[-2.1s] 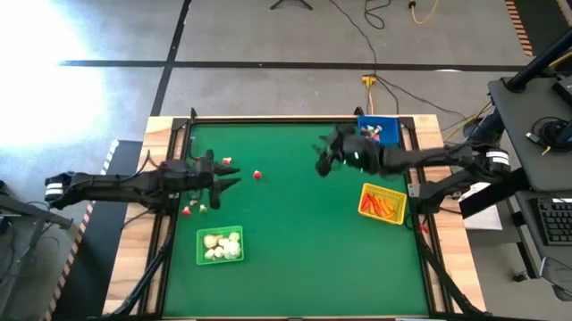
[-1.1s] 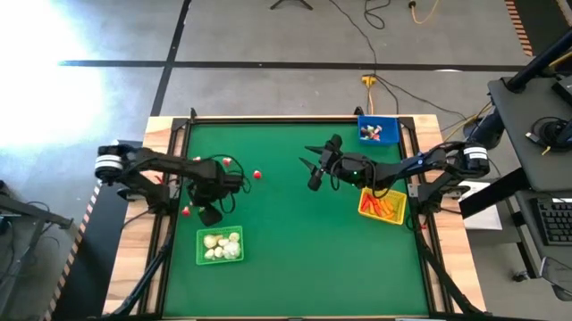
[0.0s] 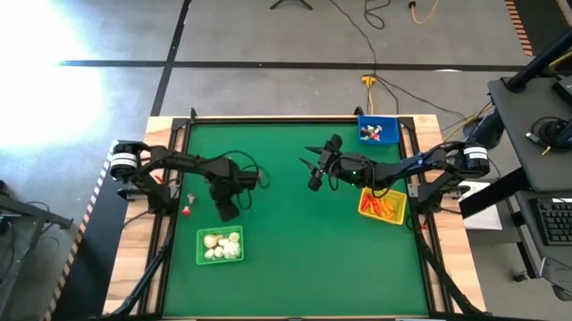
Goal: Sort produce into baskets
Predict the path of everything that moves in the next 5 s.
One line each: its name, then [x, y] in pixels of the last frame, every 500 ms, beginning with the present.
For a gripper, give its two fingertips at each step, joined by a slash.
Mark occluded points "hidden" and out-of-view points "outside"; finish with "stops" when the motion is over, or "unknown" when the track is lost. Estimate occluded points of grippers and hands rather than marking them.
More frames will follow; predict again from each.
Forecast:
green-capped toy mushroom: hidden hidden [297, 191] [297, 188] [297, 180] hidden hidden hidden hidden [368, 129] [368, 129]
red toy mushroom: [257, 175] hidden hidden hidden [257, 175] [257, 175] [257, 175] [258, 175] [258, 176] [259, 177] [279, 185]
robot's left gripper: [218, 204]/[219, 207] [285, 189]/[286, 192] [297, 191]/[298, 197] [281, 182]/[283, 191] [260, 169]/[265, 178] [255, 175]/[258, 183] [259, 181]/[261, 189] [255, 180]/[259, 188] [253, 170]/[259, 182] [260, 175]/[264, 182] [284, 186]/[285, 188]
robot's right gripper: [300, 156]/[305, 148] [306, 179]/[307, 170] [305, 197]/[305, 188] [295, 199]/[294, 187] [295, 191]/[295, 186] [344, 129]/[345, 128] [372, 125]/[374, 124] [360, 126]/[370, 123] [331, 156]/[341, 148] [327, 157]/[337, 149] [324, 165]/[331, 155]

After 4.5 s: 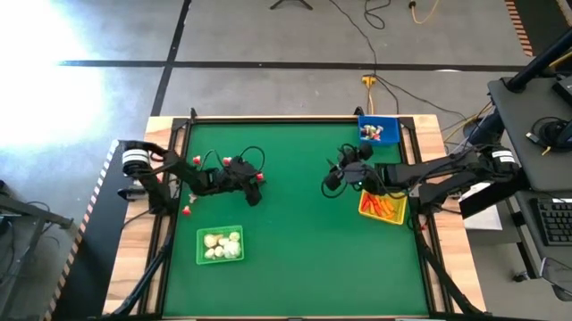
red toy mushroom: [259, 177] [279, 185] [299, 194] [295, 197] [295, 198] [295, 198] hidden hidden hidden hidden [382, 136]
robot's left gripper: [260, 175]/[264, 182] [284, 186]/[285, 188] [304, 196]/[305, 199] [286, 186]/[288, 197] [273, 187]/[273, 197] [258, 180]/[260, 190] [255, 182]/[257, 191] [256, 183]/[258, 193] [256, 187]/[258, 197] [236, 188]/[239, 197] [199, 195]/[206, 203]
robot's right gripper: [327, 157]/[337, 149] [324, 165]/[331, 155] [319, 198]/[320, 185] [300, 204]/[299, 192] [296, 203]/[295, 194] [295, 197]/[295, 196] [336, 144]/[338, 143] [371, 123]/[373, 122] [369, 129]/[372, 128] [356, 122]/[367, 118] [329, 156]/[337, 147]

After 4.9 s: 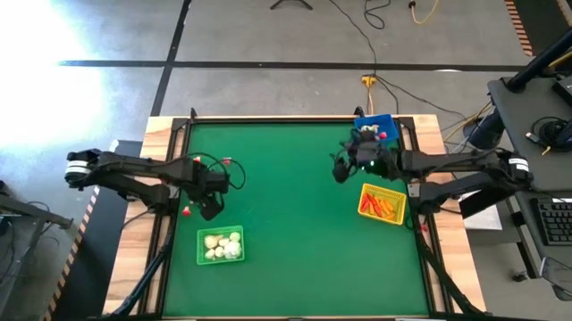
brown-capped toy mushroom: [192, 199] [192, 199] [191, 199] hidden [280, 196] [283, 201] [287, 207] hidden hidden hidden hidden
robot's left gripper: [201, 196]/[207, 204] [193, 192]/[200, 200] [188, 195]/[193, 202] [198, 195]/[200, 199] [265, 188]/[266, 192] [280, 201]/[281, 207] [274, 201]/[274, 210] [261, 198]/[261, 207] [238, 206]/[240, 213] [209, 202]/[213, 209] [201, 202]/[205, 209]
robot's right gripper: [331, 151]/[340, 142] [321, 171]/[328, 161] [320, 173]/[328, 163] [320, 173]/[328, 163] [308, 195]/[311, 183] [288, 212]/[289, 199] [280, 214]/[281, 203] [287, 210]/[287, 205] [326, 155]/[327, 152] [368, 126]/[371, 125] [370, 125]/[377, 122]

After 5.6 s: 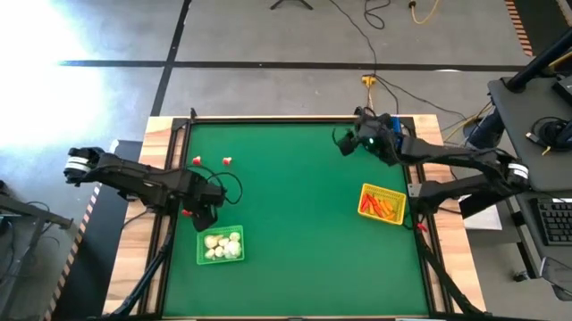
robot's left gripper: [196, 208]/[200, 215] [191, 209]/[193, 217] [187, 207]/[189, 215] [186, 208]/[187, 214] [189, 210]/[189, 210] [195, 205]/[195, 206] [190, 202]/[194, 212] [186, 201]/[191, 210] [182, 209]/[186, 215] [206, 203]/[207, 204] [283, 187]/[283, 188]
robot's right gripper: [347, 125]/[359, 119] [334, 150]/[343, 141] [330, 156]/[339, 148] [330, 156]/[339, 148] [330, 156]/[340, 148] [330, 157]/[340, 149] [330, 157]/[340, 149] [330, 158]/[339, 150] [329, 161]/[338, 152] [327, 164]/[336, 155] [306, 196]/[309, 184]

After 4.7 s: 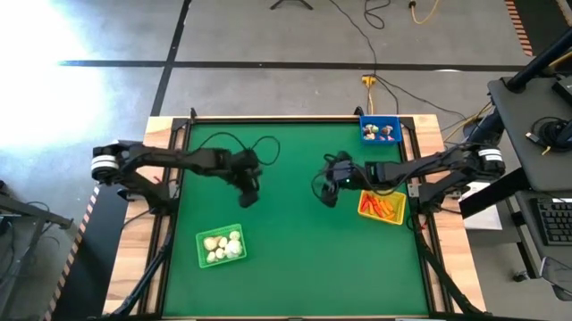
red toy mushroom: hidden hidden [289, 198] [285, 198] hidden hidden hidden hidden hidden hidden [380, 136]
red toy mushroom: hidden hidden [227, 160] hidden hidden hidden hidden hidden hidden hidden [282, 188]
robot's left gripper: [252, 189]/[252, 190] [288, 193]/[289, 196] [286, 196]/[287, 203] [272, 183]/[272, 191] [246, 173]/[250, 179] [238, 172]/[243, 178] [230, 165]/[236, 169] [224, 161]/[234, 167] [225, 160]/[234, 164] [258, 167]/[259, 168] [283, 187]/[285, 192]
robot's right gripper: [315, 181]/[320, 170] [300, 200]/[302, 188] [292, 204]/[294, 192] [281, 205]/[283, 195] [285, 200]/[286, 197] [354, 140]/[356, 138] [373, 127]/[377, 126] [368, 126]/[380, 121] [357, 129]/[372, 121] [338, 160]/[350, 147] [308, 194]/[312, 180]

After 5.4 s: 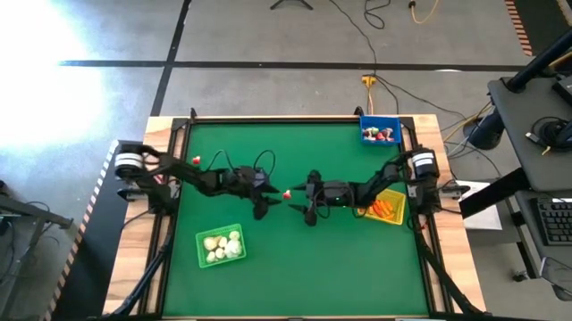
red toy mushroom: [287, 194] [288, 195] [297, 185] hidden hidden hidden hidden hidden [373, 135] stops
red toy mushroom: [196, 160] [196, 160] [196, 160] hidden hidden hidden hidden hidden [255, 163] [273, 187] hidden
robot's left gripper: [281, 193]/[282, 202] [259, 187]/[260, 195] [253, 178]/[255, 185] [222, 157]/[229, 162] [202, 148]/[212, 153] [196, 154]/[207, 158] [190, 160]/[200, 161] [195, 160]/[200, 161] [252, 162]/[255, 163] [277, 191]/[279, 195] [275, 186]/[278, 197]
robot's right gripper: [289, 203]/[291, 189] [288, 199]/[289, 189] [287, 195]/[288, 191] [344, 146]/[346, 143] [372, 125]/[377, 124] [369, 124]/[382, 120] [362, 122]/[375, 117] [351, 132]/[362, 124] [319, 175]/[322, 162] [297, 202]/[297, 188] [280, 207]/[279, 192]

